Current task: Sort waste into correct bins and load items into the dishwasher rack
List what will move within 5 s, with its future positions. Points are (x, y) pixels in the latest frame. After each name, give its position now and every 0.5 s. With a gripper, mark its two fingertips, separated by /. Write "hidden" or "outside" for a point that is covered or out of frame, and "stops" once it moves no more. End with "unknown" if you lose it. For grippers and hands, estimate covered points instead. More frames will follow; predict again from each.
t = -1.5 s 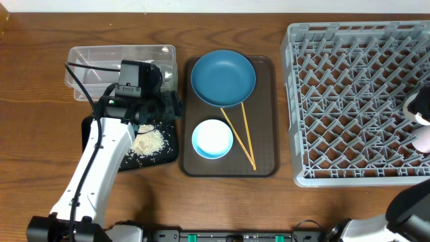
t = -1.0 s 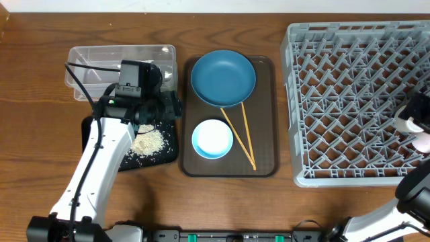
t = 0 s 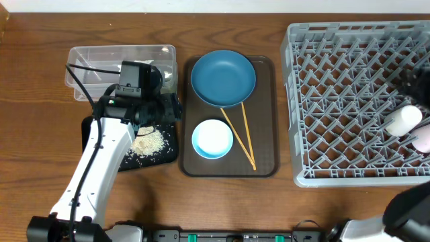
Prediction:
dark blue plate: (223, 78) (223, 78) (223, 78) (226, 79) (262, 68) (347, 38) (400, 35) (427, 47) hidden hidden hidden
robot's left gripper: (164, 111)/(182, 108) (158, 118)/(176, 115) stops
robot's right gripper: (397, 80)/(419, 93) (291, 50)/(315, 47) (248, 78)/(266, 75) (253, 83)/(253, 83) (291, 48)/(291, 48) (406, 14)/(406, 14) outside outside outside outside outside

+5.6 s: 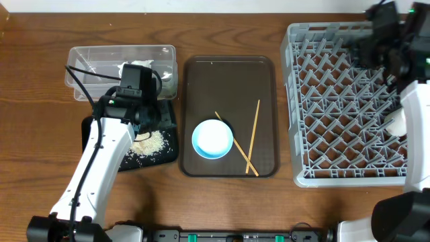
light blue bowl: (212, 139) (212, 139) (212, 139) (213, 139) (229, 112) (290, 53) (349, 20) hidden (388, 44) (381, 48) hidden
robot's left gripper: (156, 120)/(175, 117) (145, 130)/(163, 124) (136, 132)/(154, 124) stops
robot's right gripper: (342, 44)/(369, 36) (254, 91)/(272, 82) (224, 127)/(234, 121) (227, 130)/(229, 130) (236, 118)/(236, 118) (330, 36)/(330, 36) (417, 12)/(417, 12) (411, 31)/(411, 31) (404, 41)/(404, 41) (393, 55)/(393, 55) (381, 68)/(381, 68)

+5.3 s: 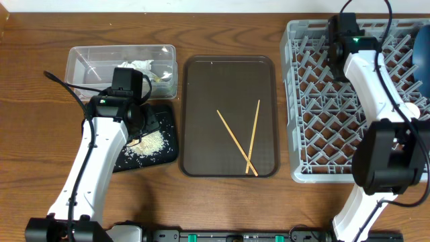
wooden chopstick: (236, 143) (236, 143) (236, 143) (236, 143) (237, 143) (239, 140) (249, 110) (298, 99) (301, 108) (304, 117) (305, 120)
robot's right gripper: (361, 72)/(367, 71) (309, 65)/(334, 64) (255, 100)/(276, 95) (230, 139)/(246, 130) (236, 151)/(249, 142) (241, 146)/(243, 145) (241, 122)/(241, 122) (300, 106)/(300, 106) (305, 119)/(305, 119) (302, 117)/(308, 117) (272, 105)/(285, 105)

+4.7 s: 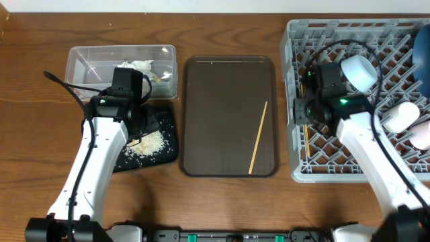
wooden chopstick: (258, 138) (259, 138) (260, 138) (259, 134) (274, 113) (310, 97) (309, 110) (305, 118) stops
robot's left gripper: (135, 131)/(153, 124) (135, 131)/(153, 124) (135, 131)/(153, 124) (135, 131)/(153, 123) (135, 131)/(153, 124) (135, 131)/(153, 123) (135, 131)/(153, 123) (135, 131)/(154, 123) (149, 125)/(168, 124) (145, 139)/(165, 139) (126, 147)/(159, 148)
robot's right gripper: (298, 109)/(308, 109) (257, 120)/(270, 118) (252, 147)/(264, 147) (258, 144)/(258, 144) (270, 111)/(270, 111) (314, 109)/(314, 109) (306, 118)/(312, 118) (305, 115)/(314, 116) (306, 91)/(337, 93) (309, 102)/(343, 106) (329, 120)/(368, 126)

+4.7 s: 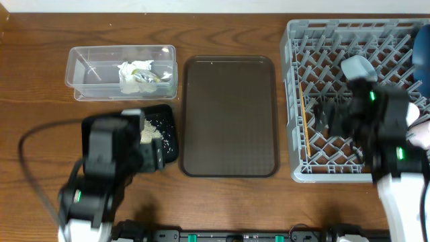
robot's left gripper: (134, 142)/(163, 142) (125, 148)/(159, 149) (125, 148)/(159, 149) (124, 148)/(159, 149) (124, 148)/(159, 149) (124, 148)/(159, 149) (124, 148)/(159, 149) (124, 148)/(159, 149) (123, 150)/(158, 151) (129, 143)/(160, 143) (126, 137)/(159, 138)
robot's right gripper: (315, 107)/(351, 110) (331, 123)/(371, 130) (330, 131)/(369, 137) (328, 128)/(368, 132) (319, 131)/(357, 130) (311, 138)/(346, 137) stops

